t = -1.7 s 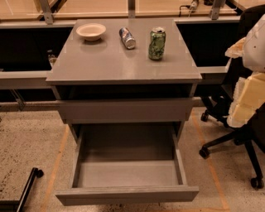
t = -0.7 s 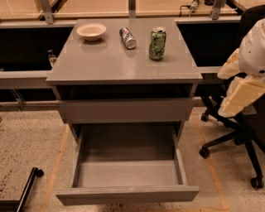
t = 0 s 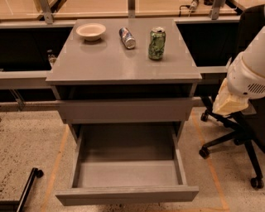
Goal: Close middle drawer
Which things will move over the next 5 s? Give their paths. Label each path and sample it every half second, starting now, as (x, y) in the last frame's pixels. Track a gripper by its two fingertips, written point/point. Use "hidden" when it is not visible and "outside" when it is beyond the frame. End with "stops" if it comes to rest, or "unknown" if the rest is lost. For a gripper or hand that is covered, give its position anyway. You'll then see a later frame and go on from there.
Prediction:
robot gripper: (214, 106)/(214, 112) (213, 111)/(213, 117) (207, 124)/(207, 130) (199, 140)/(199, 145) (190, 156)/(190, 161) (189, 157)/(189, 163) (185, 166)/(185, 171) (180, 176)/(181, 181) (181, 186)/(182, 191) (181, 195)/(183, 199) (184, 205)/(186, 210)

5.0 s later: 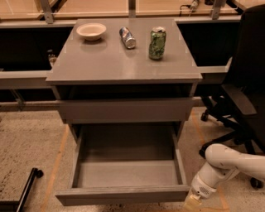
grey drawer: (128, 164) (128, 163) (127, 156) (127, 151) (127, 148) (127, 145) (126, 137) (126, 135) (126, 132) (126, 127) (126, 124)
robot gripper: (184, 205)/(186, 210) (184, 205)/(186, 210) (180, 200)/(183, 203) (176, 190)/(179, 193) (173, 180)/(176, 183) (171, 172)/(173, 175) (168, 169)/(170, 172) (167, 155)/(169, 159) (165, 149)/(167, 152) (162, 145)/(165, 149) (161, 142)/(164, 145)

